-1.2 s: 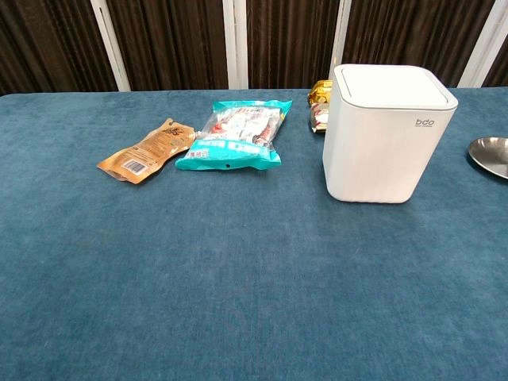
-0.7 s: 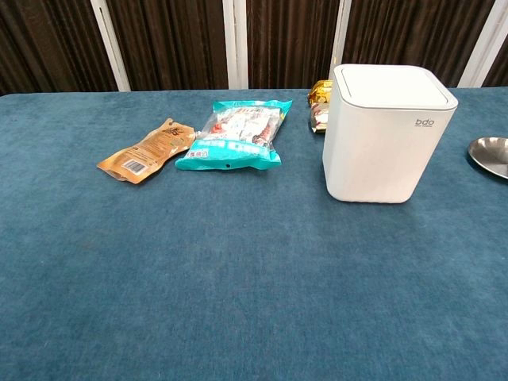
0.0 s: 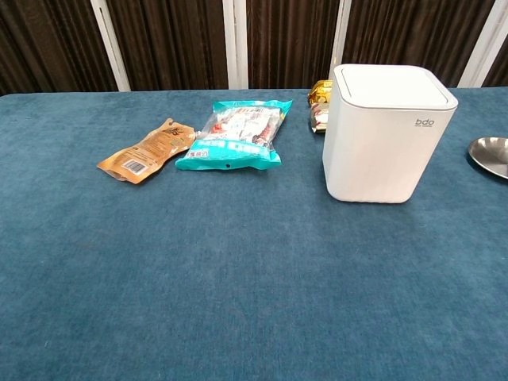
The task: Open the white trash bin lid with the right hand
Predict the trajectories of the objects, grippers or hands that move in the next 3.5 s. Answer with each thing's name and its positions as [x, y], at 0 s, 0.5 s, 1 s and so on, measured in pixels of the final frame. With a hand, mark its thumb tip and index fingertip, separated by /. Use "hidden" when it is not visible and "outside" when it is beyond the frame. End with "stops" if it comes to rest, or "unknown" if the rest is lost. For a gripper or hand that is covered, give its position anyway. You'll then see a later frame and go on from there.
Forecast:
white trash bin lid: [393, 86] [393, 86] [393, 86] [393, 86] [393, 86] [393, 80] [395, 44] [389, 46]
right robot hand: outside outside [493, 87]/[433, 51] [435, 97]/[382, 76] [433, 113]/[385, 100] [452, 104]/[410, 91] [498, 76]/[482, 60] outside

